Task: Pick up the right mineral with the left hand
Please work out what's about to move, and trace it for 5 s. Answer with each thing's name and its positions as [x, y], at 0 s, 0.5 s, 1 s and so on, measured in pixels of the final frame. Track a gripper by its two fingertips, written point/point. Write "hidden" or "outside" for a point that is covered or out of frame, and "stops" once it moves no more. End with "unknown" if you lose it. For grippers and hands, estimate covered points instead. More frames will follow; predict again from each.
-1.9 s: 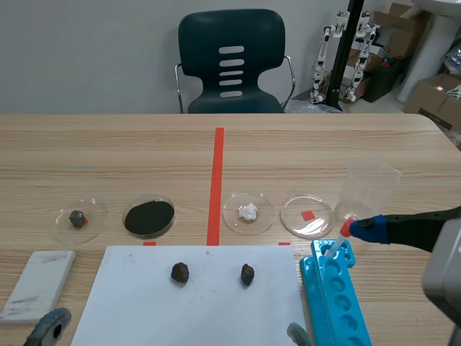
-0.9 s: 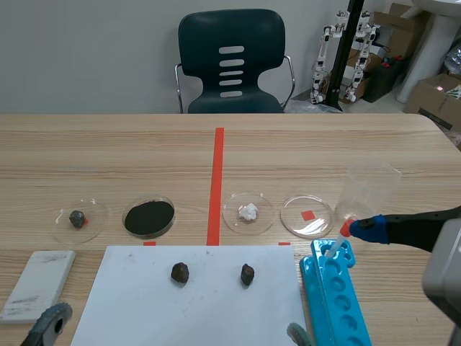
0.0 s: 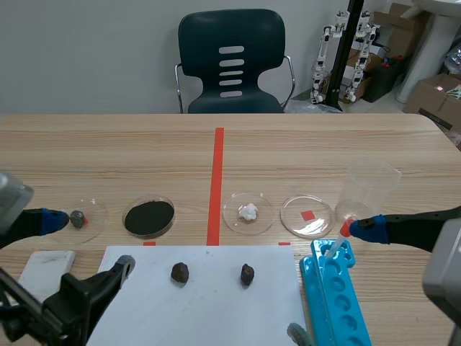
robot's left gripper: [65, 223]/[122, 258] [116, 236]/[175, 257] [149, 240]/[206, 264] [201, 234]/[259, 265] [210, 241]/[266, 268] [213, 249]/[268, 274] [209, 252]/[263, 278] [216, 257]/[256, 275] [223, 260]/[251, 274] [232, 261]/[258, 273] [236, 264]/[255, 273]

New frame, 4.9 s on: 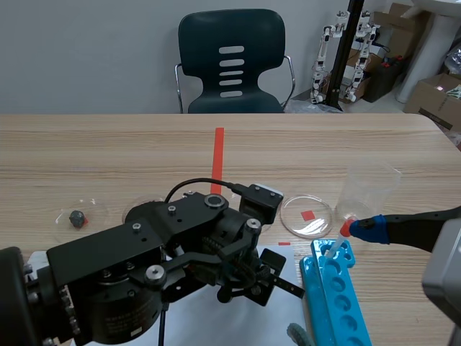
dark mineral rock: hidden hidden hidden hidden hidden [132, 183] [112, 176] stops
robot's left gripper: [236, 264]/[255, 273] [234, 266]/[253, 274] [239, 268]/[247, 272] [222, 245]/[230, 248] [170, 201]/[178, 204] [135, 181]/[144, 187] [108, 177]/[118, 185] stops

